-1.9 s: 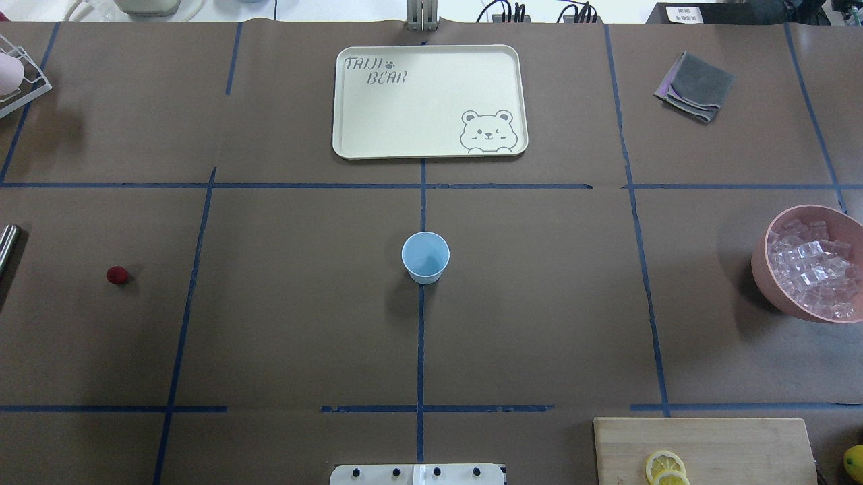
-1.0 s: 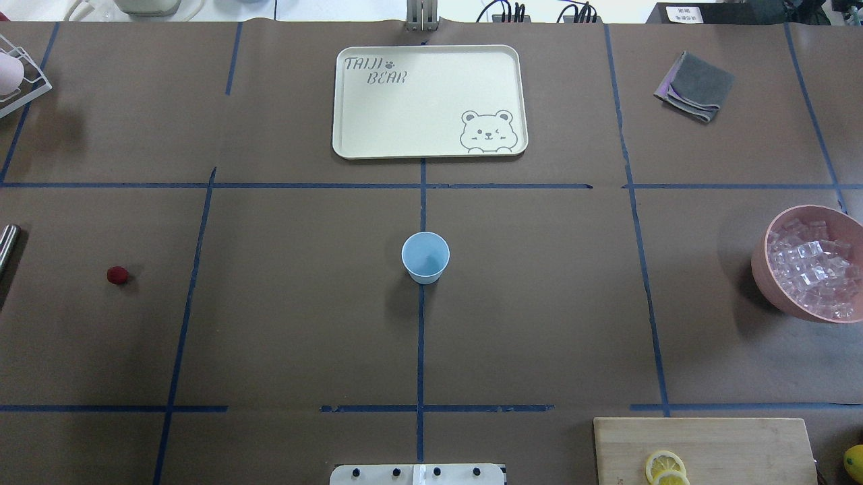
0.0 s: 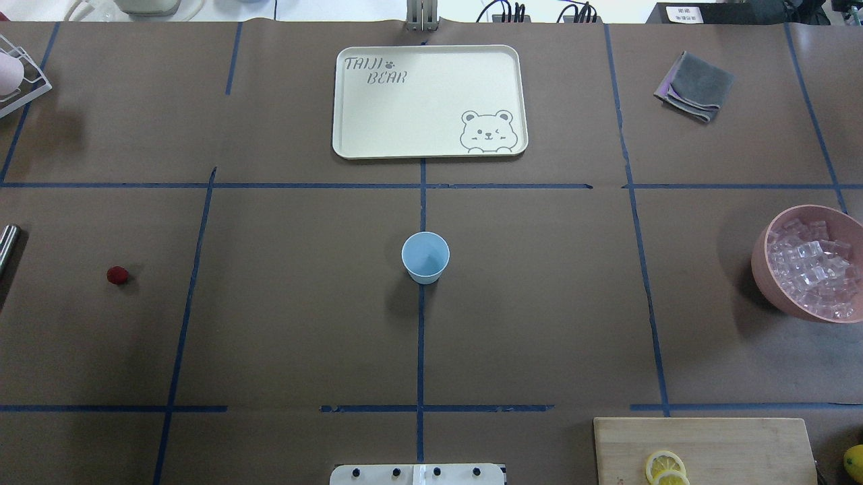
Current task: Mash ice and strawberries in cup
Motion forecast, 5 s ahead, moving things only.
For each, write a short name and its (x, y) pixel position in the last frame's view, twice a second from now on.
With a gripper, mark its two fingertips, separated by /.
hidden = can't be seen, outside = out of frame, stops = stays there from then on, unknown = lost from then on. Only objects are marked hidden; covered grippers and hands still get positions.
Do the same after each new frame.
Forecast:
clear ice cube: (813, 275) (813, 275) (813, 275) (813, 275) (813, 275) (813, 275) (813, 275) (813, 275) (813, 275) (798, 262) (745, 239)
robot's right gripper: outside outside outside (857, 244)/outside (828, 249)/outside (810, 257)/(858, 286) (795, 262)/(841, 288) (793, 262)/(833, 285) (802, 270)/(818, 279) (797, 264)/(813, 274) (739, 228)/(754, 239)

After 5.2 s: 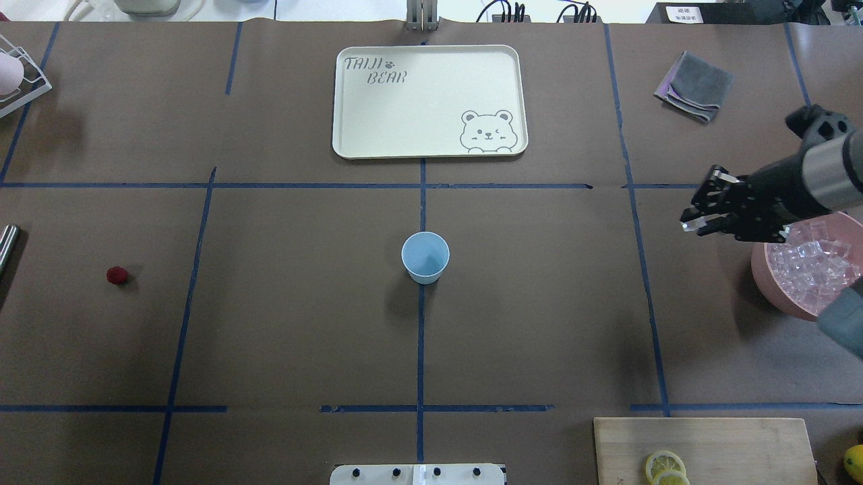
clear ice cube: (692, 225) (579, 230) (438, 237) (429, 242) (426, 263) stops
robot's right gripper: (686, 219)/(700, 230) (515, 219)/(529, 231) (430, 230)/(443, 241) (419, 236)/(432, 247) (410, 225)/(445, 255) (490, 192)/(532, 229) (669, 219)/(721, 232) (796, 247)/(846, 235) (832, 270)/outside (831, 277)/outside (826, 281)/outside

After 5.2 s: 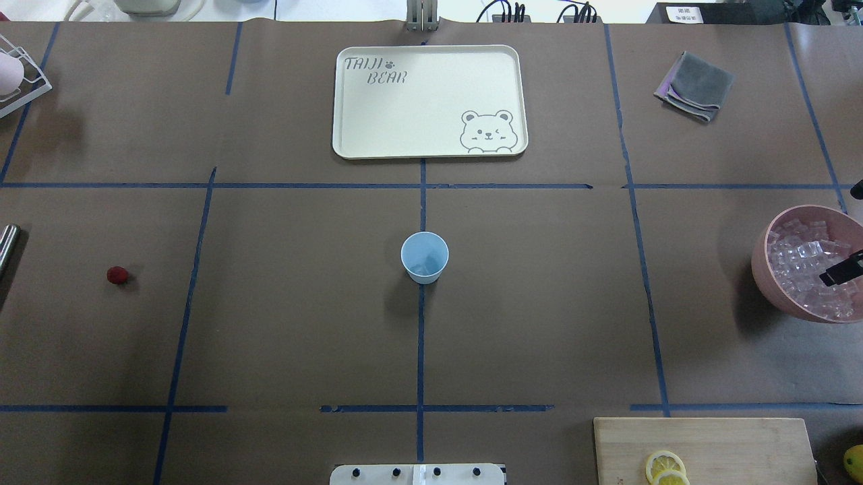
clear ice cube: (827, 280) (825, 272) (824, 263) (807, 253) (682, 228) (554, 224) (420, 251) (417, 256) stops
robot's right gripper: (825, 281)/(861, 265) (833, 275)/(845, 270) (829, 264)/(839, 259) (779, 238)/(789, 236) (622, 213)/(633, 215) (453, 238)/(465, 242) (415, 249)/(427, 253) (409, 250)/(430, 257) (405, 242)/(455, 258) (531, 227)/(580, 236) (712, 241)/(759, 233)

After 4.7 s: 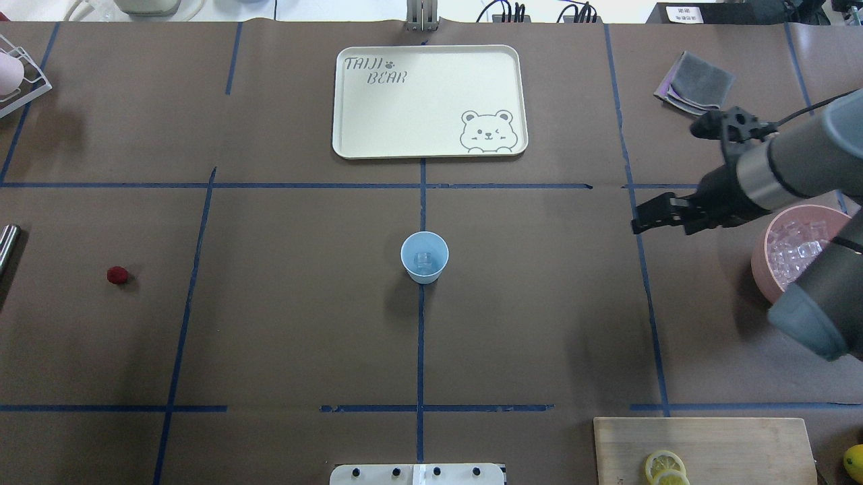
clear ice cube: (794, 263) (794, 263) (794, 263) (794, 263) (794, 263) (795, 262) (801, 259) (759, 235) (562, 228) (507, 236) (459, 245)
robot's right gripper: (625, 228)/(673, 229) (771, 249)/(815, 233) (803, 251)/(842, 229) (784, 251)/(822, 230) (786, 258)/(820, 238) (793, 262)/(818, 248) (800, 257)/(808, 252) (740, 220)/(750, 218) (559, 220)/(570, 223) (421, 246)/(434, 250) (404, 260)/(416, 263)

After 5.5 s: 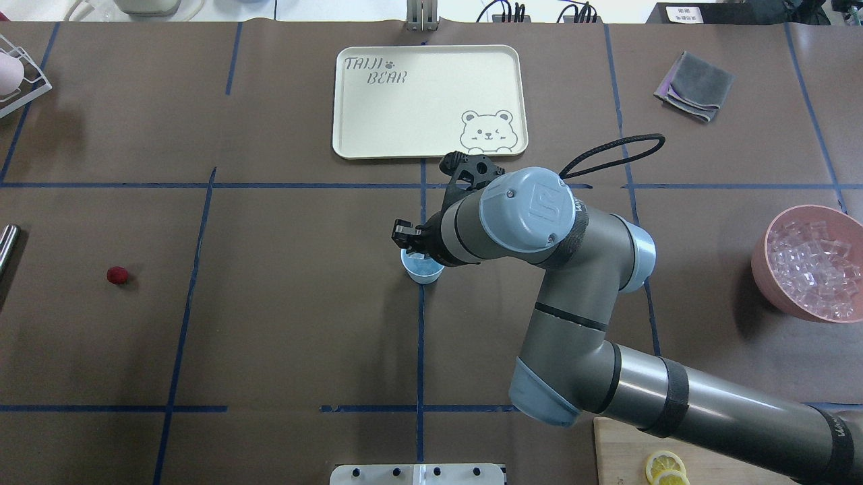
red strawberry: (117, 275) (117, 275) (117, 275) (117, 275) (117, 275) (117, 275) (117, 275) (129, 273) (236, 260) (342, 247) (412, 240)
robot's left gripper: outside outside outside outside/(46, 240) (65, 261)/(115, 256) (85, 274)/(135, 272) (91, 278)/(140, 277) (114, 278)/(133, 278) (189, 244)/(204, 242) (333, 238)/(349, 232) (406, 245)/(422, 239)
robot's right gripper: (414, 247)/(426, 250) (412, 250)/(437, 257) (432, 223)/(482, 239) (519, 207)/(569, 220) (529, 208)/(579, 219) (530, 208)/(580, 219) (531, 208)/(581, 219) (535, 208)/(585, 220) (568, 207)/(618, 219) (601, 207)/(652, 215) (608, 205)/(659, 213)

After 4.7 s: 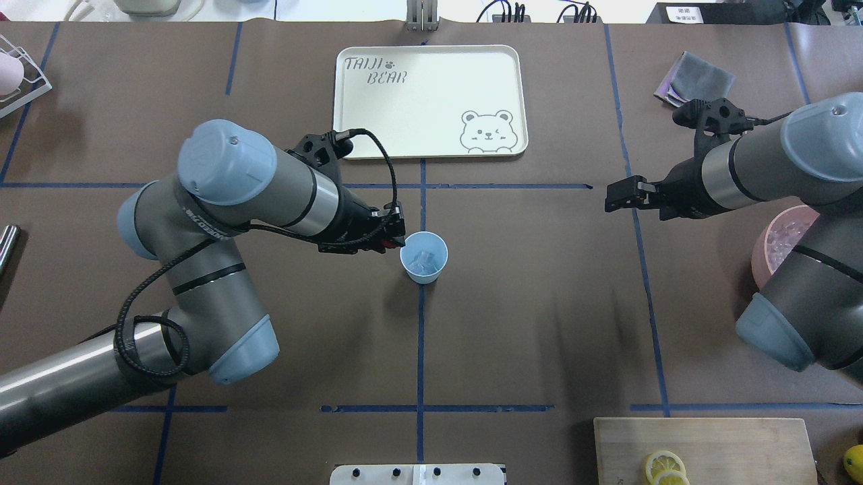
red strawberry: (394, 241) (424, 242) (429, 254) stops
robot's left gripper: (381, 246)/(397, 240) (414, 243)/(431, 237) (395, 248)/(437, 233) (289, 231)/(337, 217) (104, 215)/(151, 219) outside/(16, 234) outside/(4, 251) outside/(8, 259) outside/(13, 259) outside/(17, 263) outside/(13, 267)
robot's right gripper: (607, 206)/(657, 214) (608, 205)/(659, 213) (611, 203)/(661, 211) (663, 178)/(716, 181) (737, 158)/(793, 153) (752, 160)/(808, 154) stops

